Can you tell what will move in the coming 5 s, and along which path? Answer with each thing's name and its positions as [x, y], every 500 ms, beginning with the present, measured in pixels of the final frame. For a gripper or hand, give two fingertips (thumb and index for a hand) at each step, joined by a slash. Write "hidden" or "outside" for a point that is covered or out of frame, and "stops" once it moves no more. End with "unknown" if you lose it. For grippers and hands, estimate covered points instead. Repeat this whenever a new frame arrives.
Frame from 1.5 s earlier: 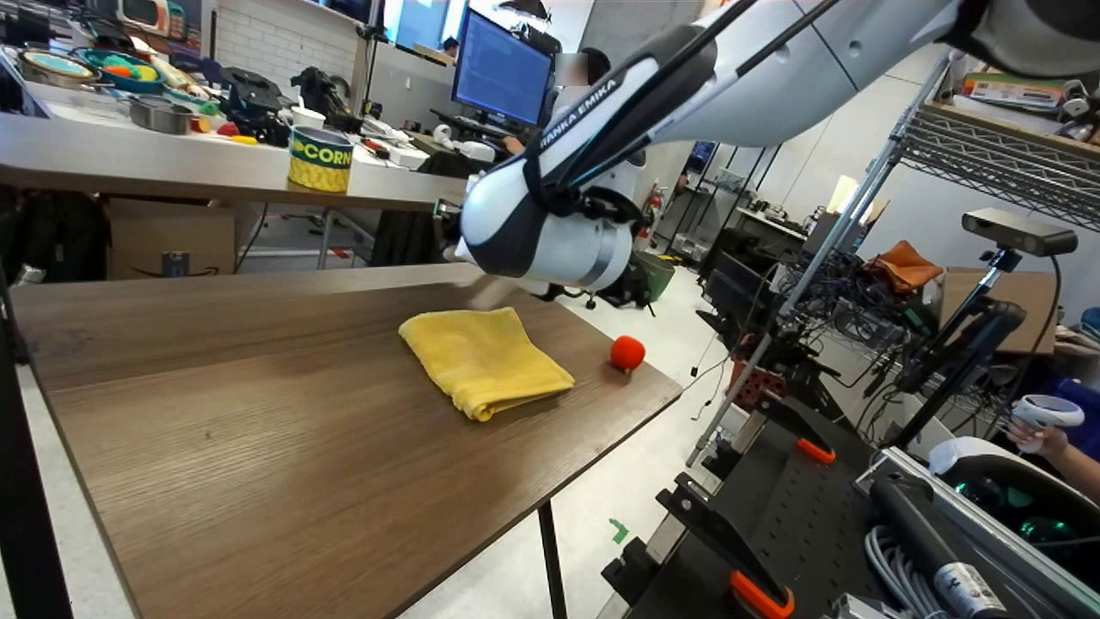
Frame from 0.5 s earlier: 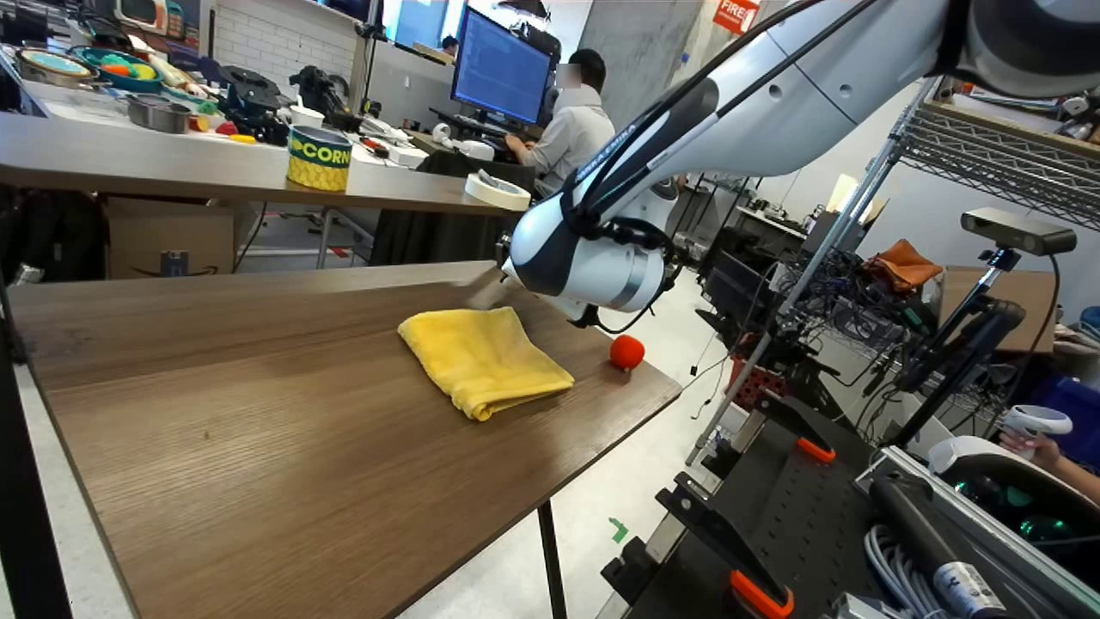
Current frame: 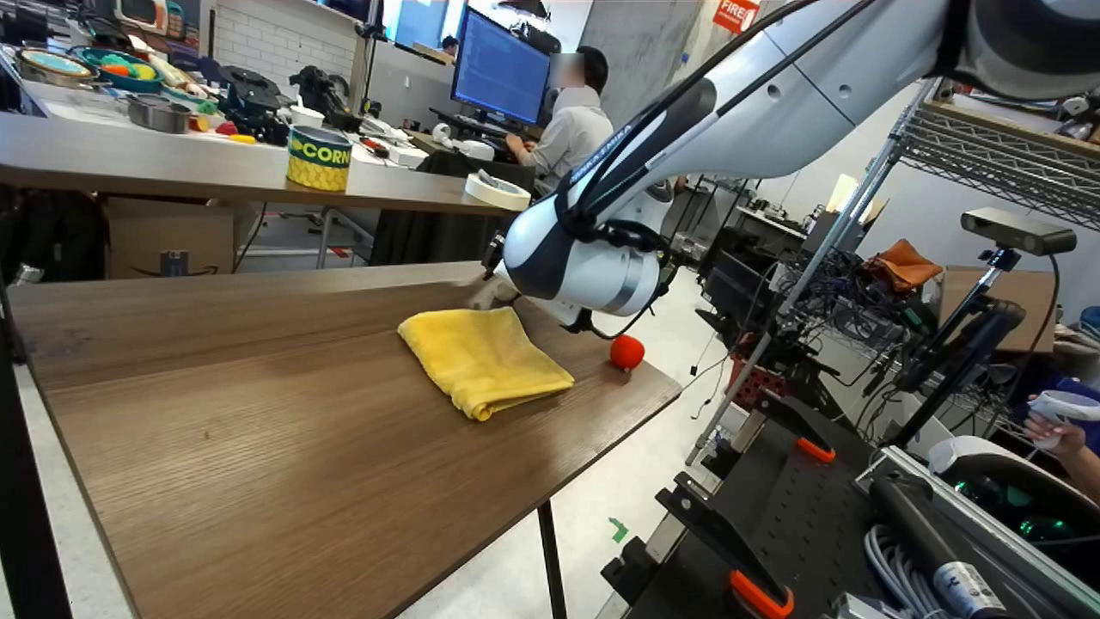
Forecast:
yellow towel: [485, 361] [485, 361] [485, 362] [485, 365] [486, 369] [486, 376] [486, 391] [457, 409] [393, 431] [353, 431] [359, 390]
human hand on the right: [1048, 420]/[1026, 425] [1069, 421]/[1051, 430] [1086, 423]/[1072, 435] outside outside outside outside outside outside outside outside
gripper: [512, 295]/[487, 278] [496, 287]/[452, 255] [462, 303]/[408, 273] [460, 331]/[403, 307] [466, 313]/[404, 291] [519, 346]/[459, 334] [533, 399]/[472, 396] [519, 426]/[456, 439] [447, 447]/[373, 486] [416, 431]/[336, 468] [450, 362]/[384, 373]

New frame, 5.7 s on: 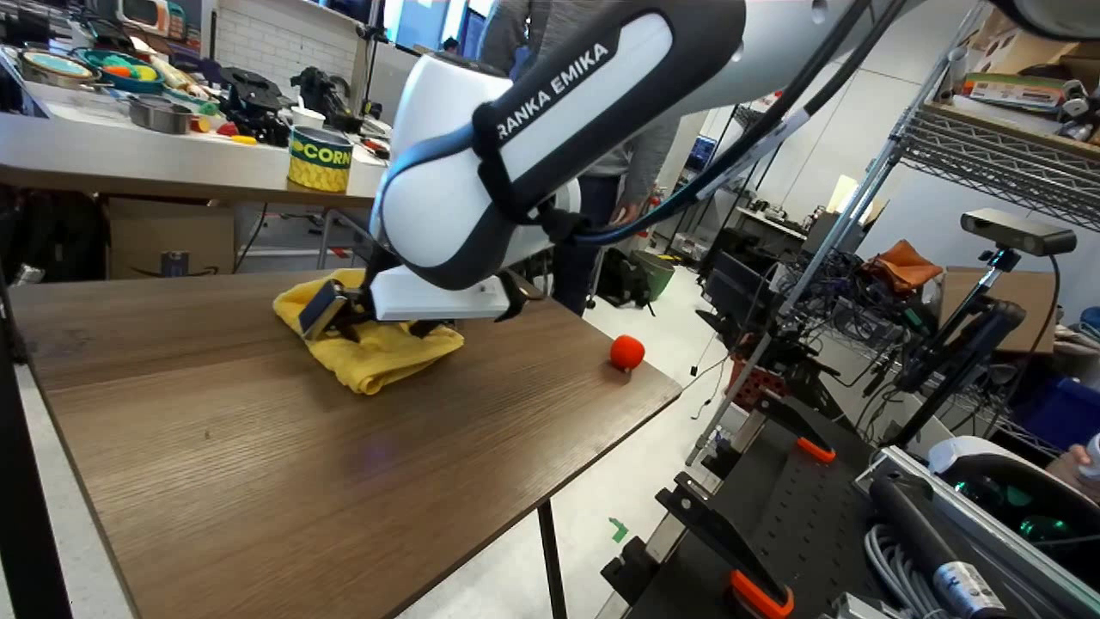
yellow towel: [368, 328] [288, 346] [273, 357] [242, 371] [355, 332] [380, 339] [369, 368] [361, 400] [403, 401] [458, 390] [484, 390]
human hand on the right: [1074, 447]/[1083, 469] [1078, 418]/[1086, 440] outside [1051, 448]/[1060, 474] [1052, 448]/[1062, 474] outside outside outside outside outside outside
gripper: [414, 350]/[343, 357] [354, 357]/[267, 372] [342, 370]/[251, 391] [318, 380]/[220, 406] [410, 346]/[339, 360] [451, 347]/[388, 359] [421, 375]/[355, 404] [404, 411]/[337, 458] [468, 404]/[410, 435] [538, 392]/[485, 412] [526, 399]/[473, 423]

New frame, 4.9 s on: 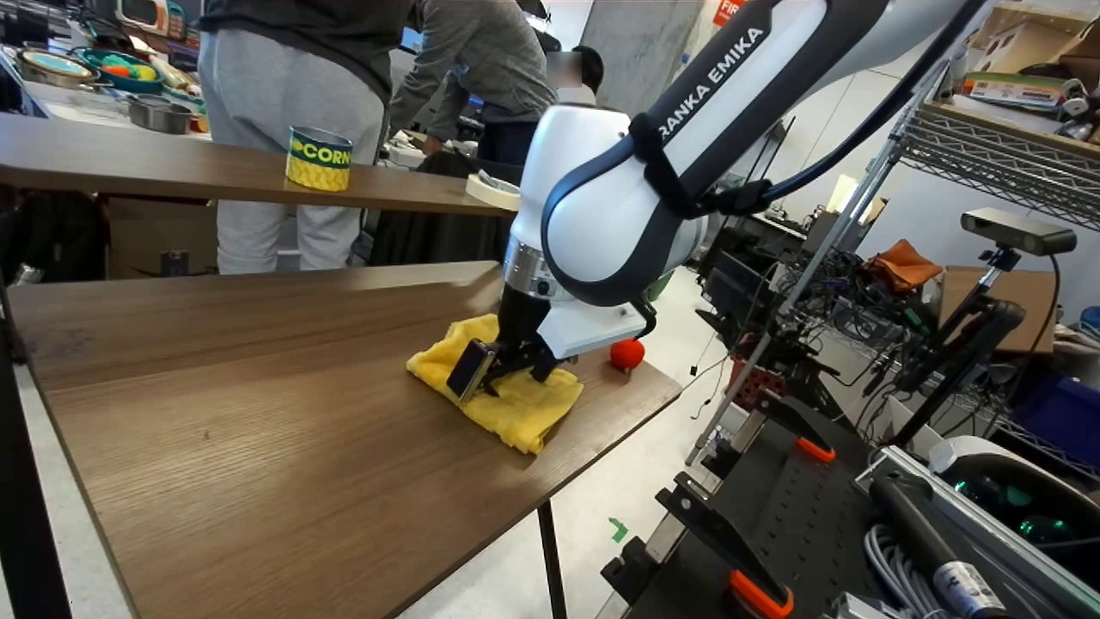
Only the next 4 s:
yellow towel: [498, 382] [433, 427] [327, 523] [360, 478] [362, 454] [361, 432] [366, 410] [400, 392] [435, 373]
gripper: [534, 395]/[481, 416] [484, 424]/[429, 462] [405, 499]/[340, 583] [416, 473]/[354, 545] [514, 370]/[465, 387] [488, 383]/[432, 398] [419, 422]/[348, 454] [437, 410]/[372, 440] [480, 382]/[424, 399]

